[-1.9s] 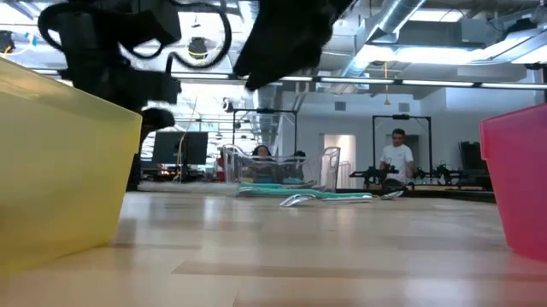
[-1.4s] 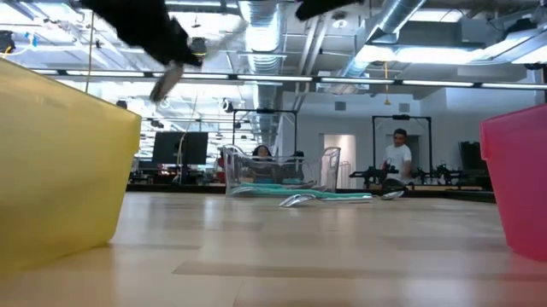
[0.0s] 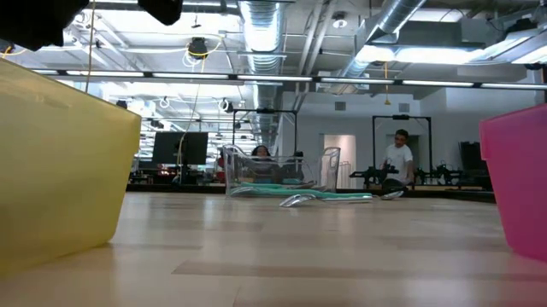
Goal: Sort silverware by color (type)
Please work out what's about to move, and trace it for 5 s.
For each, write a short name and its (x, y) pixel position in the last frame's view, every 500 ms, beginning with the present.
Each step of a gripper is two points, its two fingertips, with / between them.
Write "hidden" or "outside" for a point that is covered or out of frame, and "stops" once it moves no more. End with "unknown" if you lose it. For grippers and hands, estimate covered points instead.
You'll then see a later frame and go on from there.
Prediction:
robot's left gripper: outside outside outside outside outside outside outside outside outside (221, 5)/outside (222, 27)/(214, 3)

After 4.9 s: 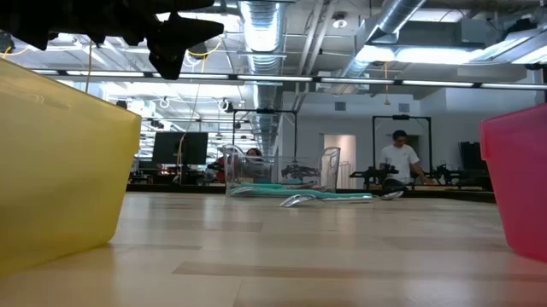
robot's left gripper: (222, 26)/(214, 2) (220, 22)/(210, 0) (220, 37)/(210, 20) (220, 43)/(211, 28) (221, 46)/(214, 31) (221, 47)/(215, 32) (221, 48)/(216, 34) (221, 50)/(215, 36) stops

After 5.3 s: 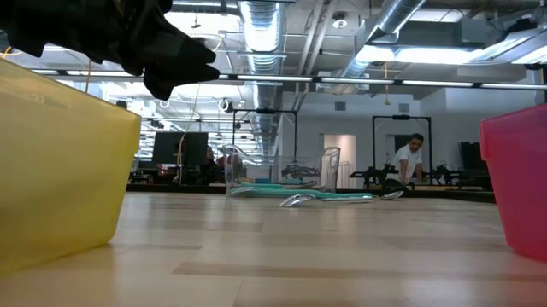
robot's left gripper: (218, 73)/(215, 59) (218, 76)/(215, 62) (217, 79)/(214, 66) (217, 79)/(214, 66) (217, 79)/(214, 66) (215, 82)/(212, 69) stops
robot's right gripper: outside outside/(475, 20) (350, 62)/(337, 66) (345, 131)/(336, 131) (332, 136)/(326, 136) (333, 136)/(326, 136) (332, 136)/(327, 136) (332, 136)/(327, 136) (332, 136)/(327, 136) (329, 134)/(324, 134) (327, 132)/(323, 133)

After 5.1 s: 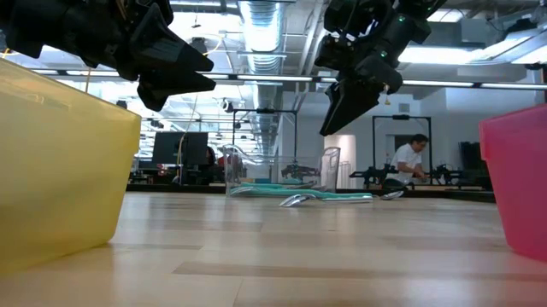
robot's left gripper: (214, 85)/(213, 69) (214, 85)/(213, 70) (214, 85)/(212, 70) (214, 85)/(212, 70) (214, 85)/(212, 70) (214, 85)/(213, 69) (212, 91)/(210, 76) (221, 60)/(218, 38) (225, 1)/outside outside outside
robot's right gripper: (327, 132)/(322, 133) (324, 130)/(319, 131) (317, 126)/(313, 127) (311, 121)/(308, 123) (309, 120)/(307, 122) (309, 120)/(307, 122) (309, 120)/(307, 122) (307, 110)/(304, 113) (333, 100)/(322, 102) (335, 168)/(322, 164) (322, 193)/(309, 186)

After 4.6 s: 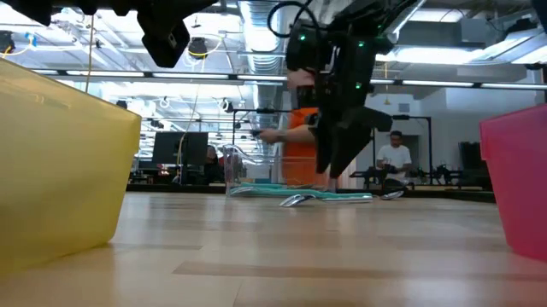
silver spoon: (323, 200) (323, 200) (323, 200) (324, 200) (322, 194) (310, 169) (291, 108) (302, 39) hidden hidden hidden
robot's left gripper: outside (217, 0)/outside (216, 4)/outside (216, 6)/outside (216, 7)/outside (216, 7)/outside (220, 19)/outside (221, 22)/outside (222, 25)/outside stops
robot's right gripper: (333, 176)/(320, 171) (321, 201)/(309, 193) (321, 209)/(309, 203) (317, 207)/(312, 205) (306, 205)/(305, 205) (298, 186)/(298, 186) (274, 106)/(274, 107) outside outside outside outside

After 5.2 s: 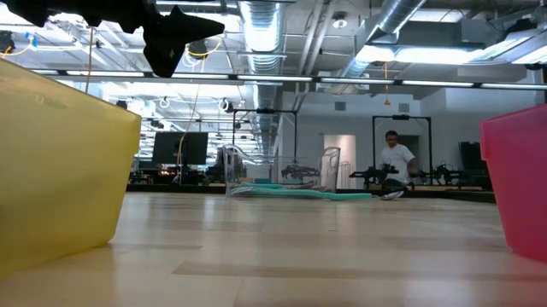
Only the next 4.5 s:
robot's left gripper: (223, 27)/outside (224, 31)/(221, 5) (223, 37)/(221, 13) (223, 39)/(221, 15) (223, 39)/(222, 16) (223, 46)/(224, 26) (223, 47)/(223, 27) (223, 48)/(223, 28) (223, 48)/(223, 28) (221, 55)/(222, 36)

